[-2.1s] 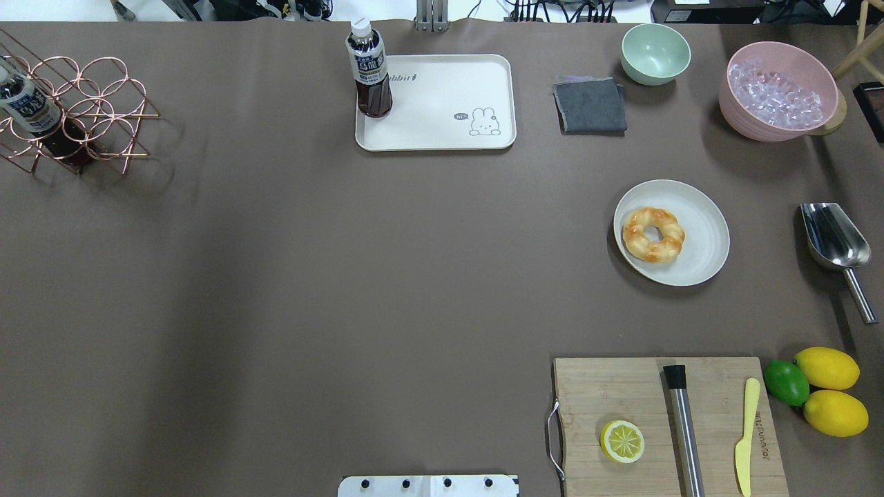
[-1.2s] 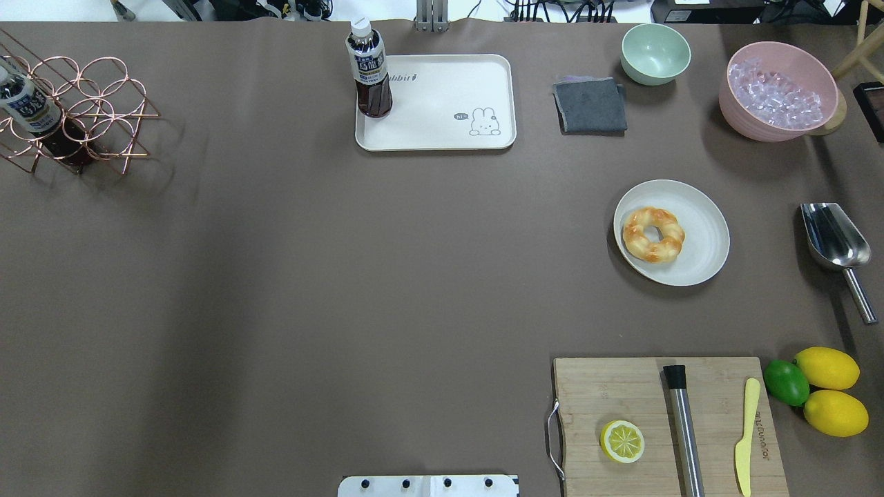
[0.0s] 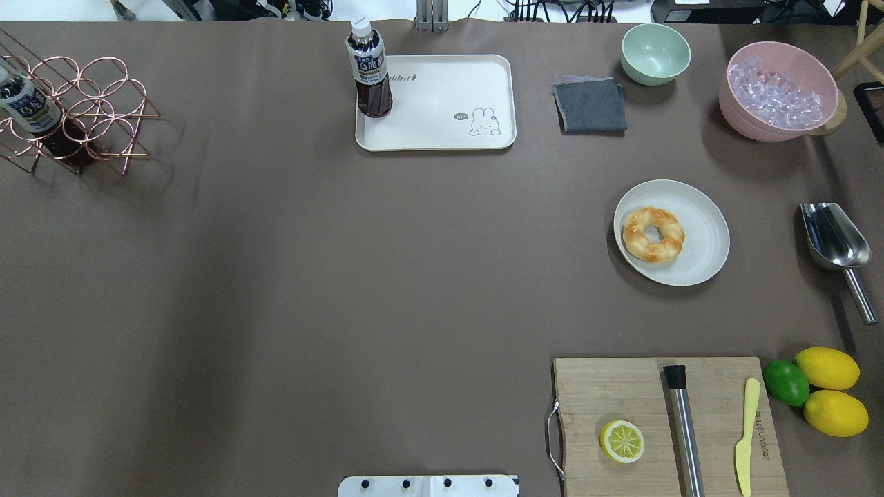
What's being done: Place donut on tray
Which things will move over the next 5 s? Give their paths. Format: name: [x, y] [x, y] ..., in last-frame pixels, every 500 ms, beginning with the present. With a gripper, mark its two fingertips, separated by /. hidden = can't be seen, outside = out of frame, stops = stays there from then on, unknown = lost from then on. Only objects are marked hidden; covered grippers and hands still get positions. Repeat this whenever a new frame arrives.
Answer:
white round plate: [671, 232] [671, 232] [671, 232] [671, 232] [671, 232] [671, 232] [671, 232] [655, 230] [619, 169] [537, 114] [484, 91]
golden glazed donut: [653, 235] [653, 235] [653, 235] [653, 235] [653, 235] [653, 235] [653, 235] [636, 234] [601, 174] [520, 116] [468, 92]
black robot gripper: outside outside [840, 171]/[843, 177] [771, 202]/[773, 208] [729, 222]/[732, 229] [719, 230]/[722, 236] [716, 239]/[719, 244] [706, 234]/[709, 239] [674, 180]/[677, 184] [586, 131]/[589, 135] [529, 113]/[532, 116]

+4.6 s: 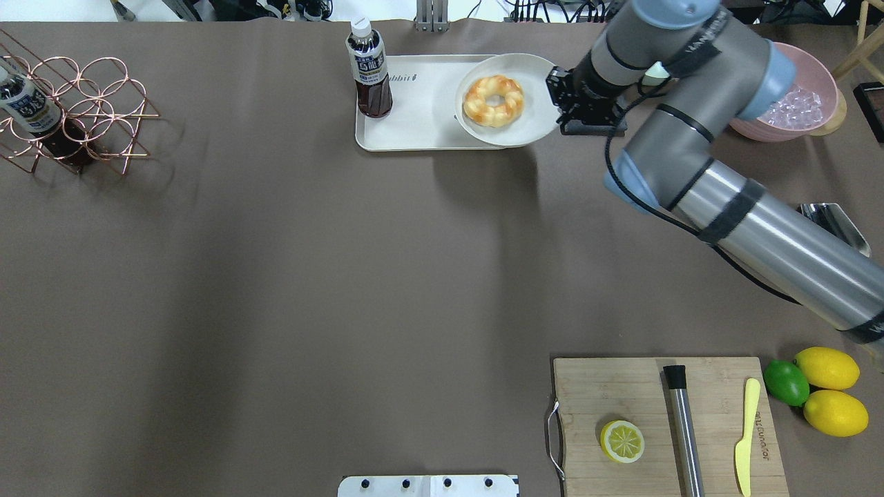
white round plate: [510, 99] [473, 88] [464, 90] stops
golden glazed donut: [493, 101] [458, 89] [449, 85] [446, 89] stops
black robot gripper: [557, 119]/[559, 121] [518, 111]/[520, 114] [500, 102]/[502, 105] [488, 89]/[491, 94] [517, 81]/[520, 86] [622, 99]/[625, 105] [750, 134]/[753, 139] outside outside outside outside

